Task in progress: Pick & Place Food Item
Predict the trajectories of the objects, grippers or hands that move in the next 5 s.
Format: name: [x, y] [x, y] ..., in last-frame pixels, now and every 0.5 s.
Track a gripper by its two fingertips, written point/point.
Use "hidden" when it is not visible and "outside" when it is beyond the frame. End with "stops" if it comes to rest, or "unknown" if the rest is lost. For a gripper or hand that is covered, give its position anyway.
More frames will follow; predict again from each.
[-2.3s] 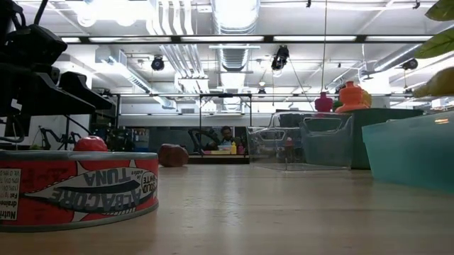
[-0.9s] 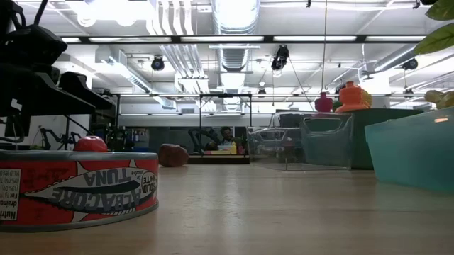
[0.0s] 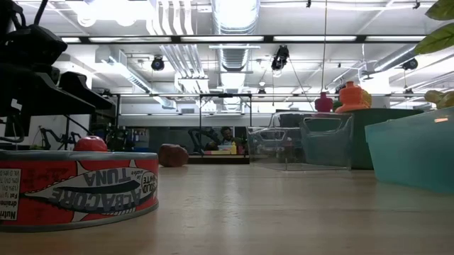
robot's left gripper: [112, 106]/[95, 111] [112, 106]/[95, 111] [112, 106]/[95, 111] [112, 106]/[95, 111] [112, 106]/[95, 111] [112, 106]/[95, 111] [112, 106]/[95, 111] [112, 106]/[95, 111] [111, 107]/[96, 106] [118, 56]/[111, 44] [138, 65]/[143, 54]
robot's right gripper: outside outside outside outside/[228, 5] outside outside outside/[293, 9] [293, 5]/[291, 13] [292, 9]/[289, 16] stops

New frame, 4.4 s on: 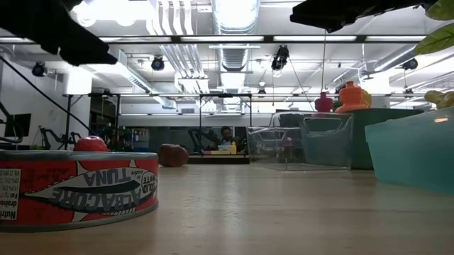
brown sweet potato: [173, 156] [173, 156] [173, 156] [173, 156] [173, 156] [173, 156] [174, 156] [176, 153] [197, 112] [222, 63] [248, 13]
robot's left gripper: [118, 60]/[110, 49] [134, 60]/[135, 49] [157, 86]/[170, 79] [169, 122]/[186, 117] [173, 137]/[189, 136] [167, 157]/[184, 158] [170, 158]/[184, 159] [171, 158]/[184, 158] [191, 118]/[203, 112] [209, 42]/[222, 29] [245, 17]/outside

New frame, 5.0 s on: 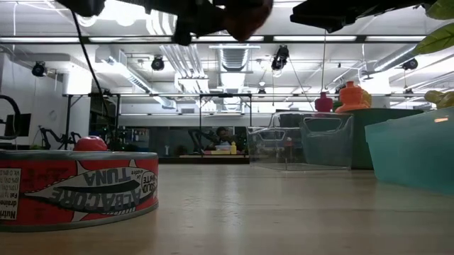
brown sweet potato: [248, 13] [290, 27] [333, 41] [377, 49] [398, 59] [411, 88] [413, 108] stops
robot's left gripper: [245, 17]/outside [273, 39]/[288, 19] [322, 49]/[342, 28] [375, 51]/[403, 31] [387, 59]/[419, 41] [404, 90]/[439, 78] [400, 106]/[435, 98] [398, 108]/[438, 98] [393, 106]/[447, 92] [394, 95]/[447, 78] [394, 79]/[448, 57]

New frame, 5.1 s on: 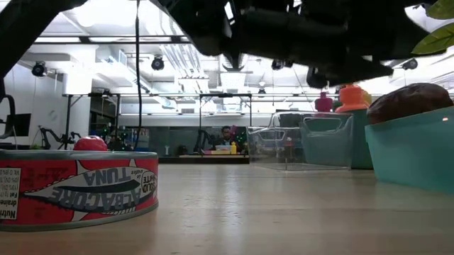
brown sweet potato: [411, 110] [411, 110] [407, 115] [407, 115] [407, 117] [406, 120] stops
robot's left gripper: [393, 65]/[446, 41] [366, 84]/[409, 72] [359, 90]/[402, 80] [365, 88]/[409, 76] [370, 106]/[416, 99] [375, 101]/[421, 91] [349, 92]/[388, 85] [305, 100]/[339, 98] [217, 101]/[242, 98] [134, 94]/[156, 93] [92, 101]/[116, 108]

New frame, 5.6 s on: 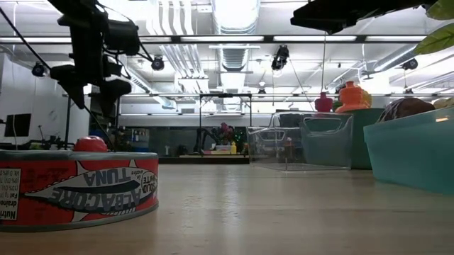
red apple: [90, 152] [90, 152] [90, 152] [90, 152] [92, 152] [113, 152] [146, 152] [190, 149] [239, 148] [289, 149] [329, 150]
robot's left gripper: [82, 109]/[106, 119] [88, 125]/[109, 138] [89, 132]/[109, 146] [83, 140]/[103, 155] [85, 142]/[105, 156] [102, 143]/[123, 154] [141, 135]/[165, 135] [172, 131]/[198, 117] [230, 152]/[263, 134] [244, 129]/[274, 116] [223, 41]/[236, 19]

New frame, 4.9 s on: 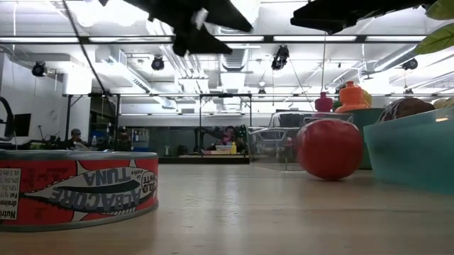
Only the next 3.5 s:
red apple: [329, 149] [326, 150] [322, 150] [317, 151] [312, 151] stops
robot's left gripper: [233, 51]/[251, 31] [165, 58]/[165, 37] [143, 66]/[138, 47] [143, 70]/[138, 51] [141, 90]/[135, 73] [135, 70]/[120, 55] [125, 63]/[106, 46] [121, 69]/[101, 50]

